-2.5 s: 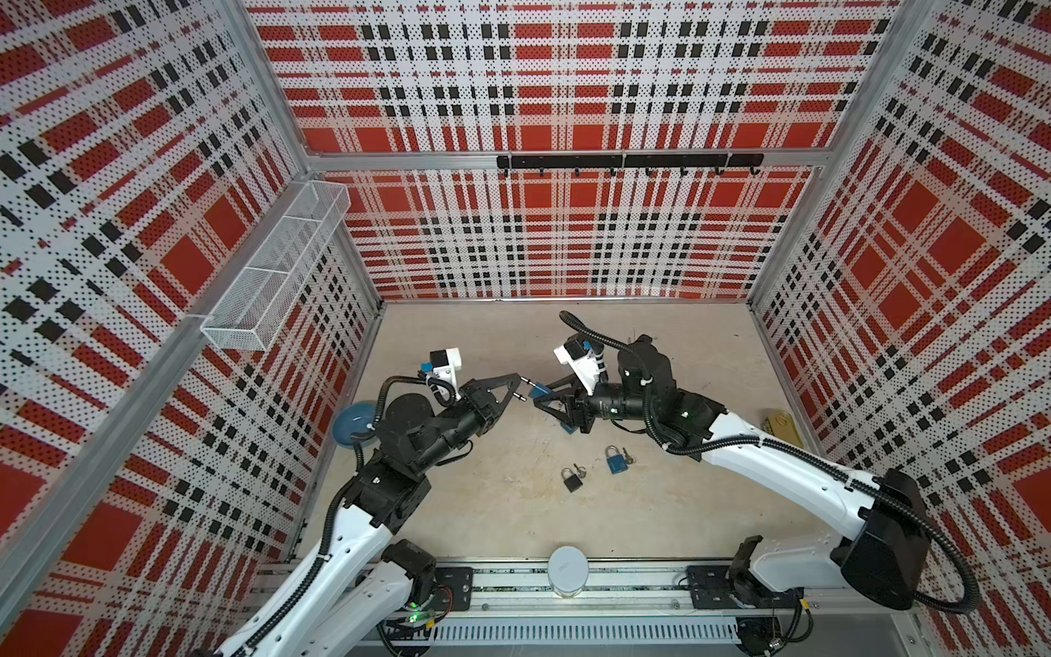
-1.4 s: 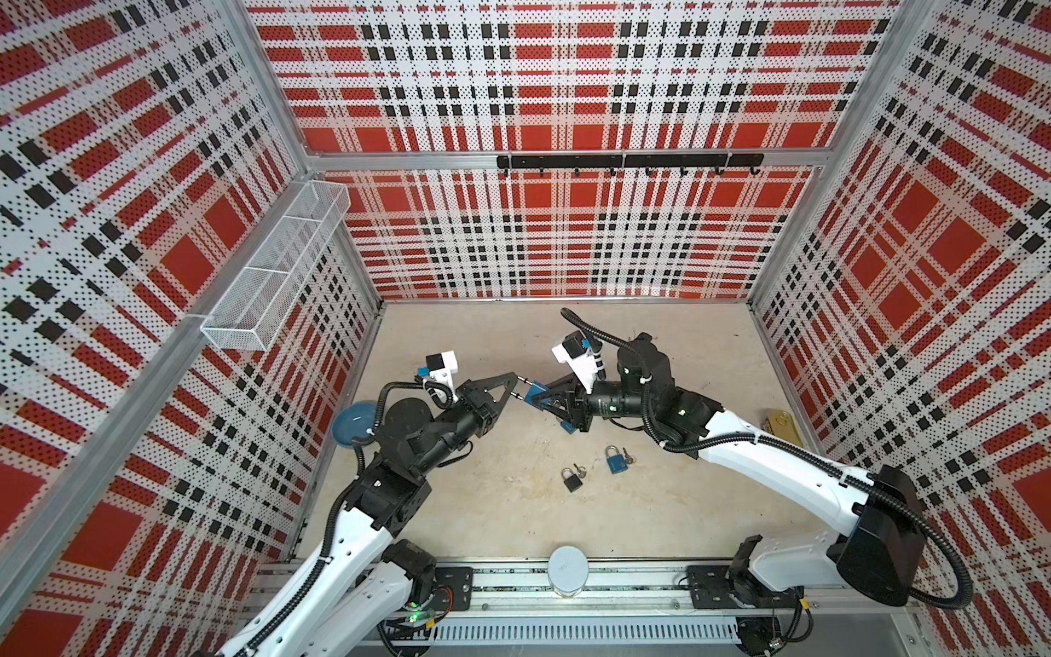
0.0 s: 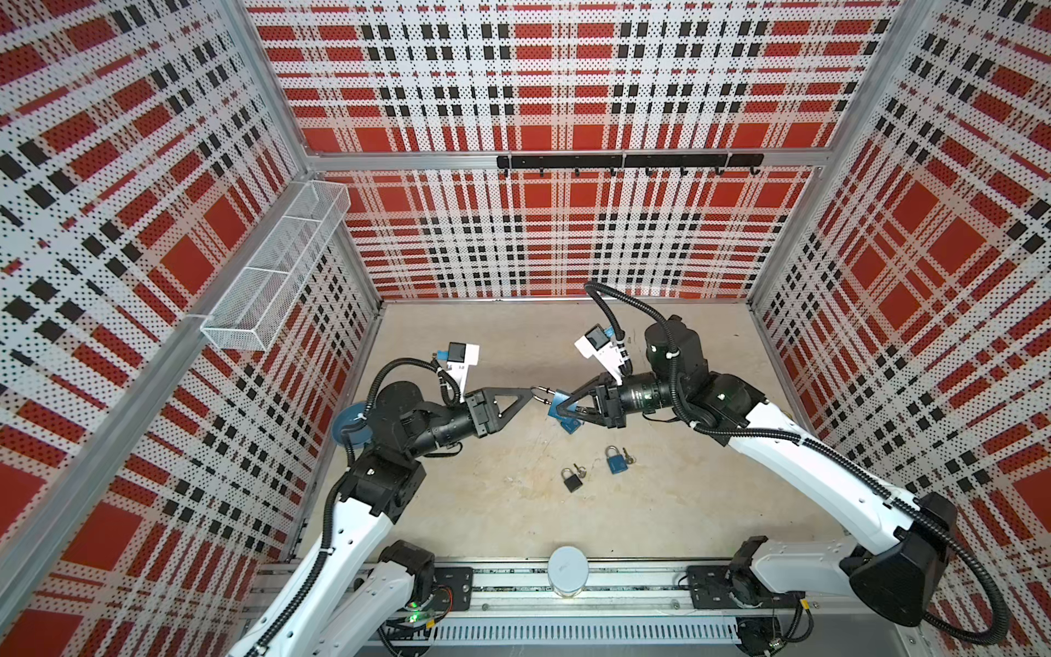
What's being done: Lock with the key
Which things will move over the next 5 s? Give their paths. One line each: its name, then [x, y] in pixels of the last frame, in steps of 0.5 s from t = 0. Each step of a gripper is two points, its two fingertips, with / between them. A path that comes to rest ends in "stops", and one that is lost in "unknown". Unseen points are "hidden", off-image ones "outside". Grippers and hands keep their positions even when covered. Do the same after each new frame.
robot's left gripper: [526, 394]/[531, 394] [531, 390]/[536, 391] [528, 378]/[531, 379] [534, 388]/[535, 389] [534, 388]/[535, 388] [537, 389]/[537, 389] [541, 389]/[542, 389] [547, 389]/[547, 389] [553, 394]/[554, 394] stops

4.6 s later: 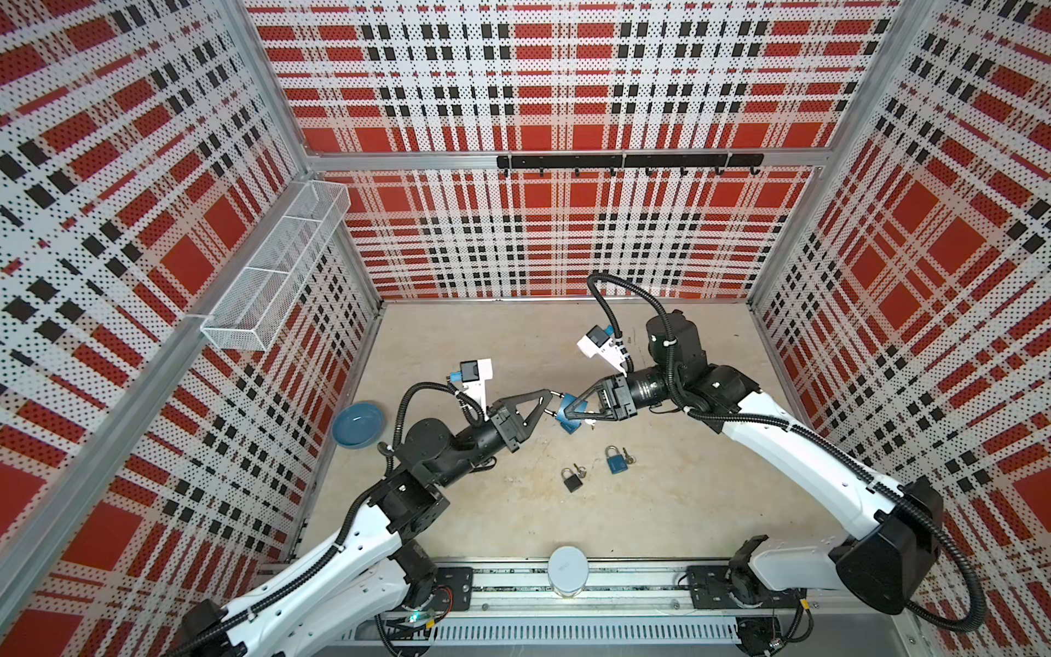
large blue padlock: [563, 402] [563, 399] [563, 396] [560, 406] [555, 409] [550, 406] [545, 402] [544, 399] [539, 408] [531, 427] [524, 445]
robot's left gripper: [554, 397]/[555, 398] [559, 395]/[559, 395] [551, 389]/[552, 389] [554, 399]/[555, 399] [541, 397]/[542, 397] [537, 392]/[538, 392] [532, 385]/[533, 385] [531, 381]/[532, 381] [529, 379]/[530, 379] [506, 368]/[507, 368] [514, 421]/[516, 420]

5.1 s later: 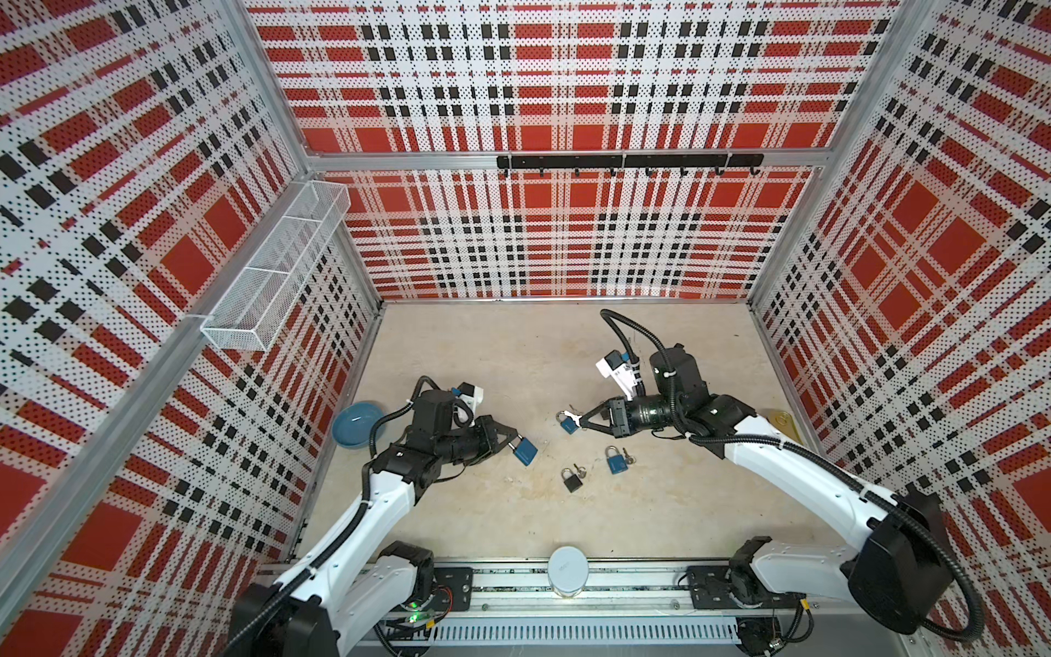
small silver key: [576, 419] [563, 425] [550, 431] [547, 435] [548, 439] stops
robot's left gripper: [515, 434]/[516, 433] [517, 447]/[519, 446] [531, 436]/[533, 435] [522, 441]/[529, 439] [515, 423]/[525, 421] [501, 403]/[513, 401] [478, 385]/[495, 382] [443, 367]/[486, 362] [413, 388]/[457, 384] [422, 391]/[462, 390] [427, 383]/[465, 384]
robot's right gripper: [581, 421]/[581, 421] [570, 423]/[570, 423] [554, 437]/[554, 437] [553, 432]/[553, 432] [551, 443]/[551, 443] [546, 443]/[554, 443] [557, 408]/[578, 402] [661, 362]/[702, 360] [689, 394]/[729, 396] [683, 383]/[723, 383] [683, 382]/[722, 381]

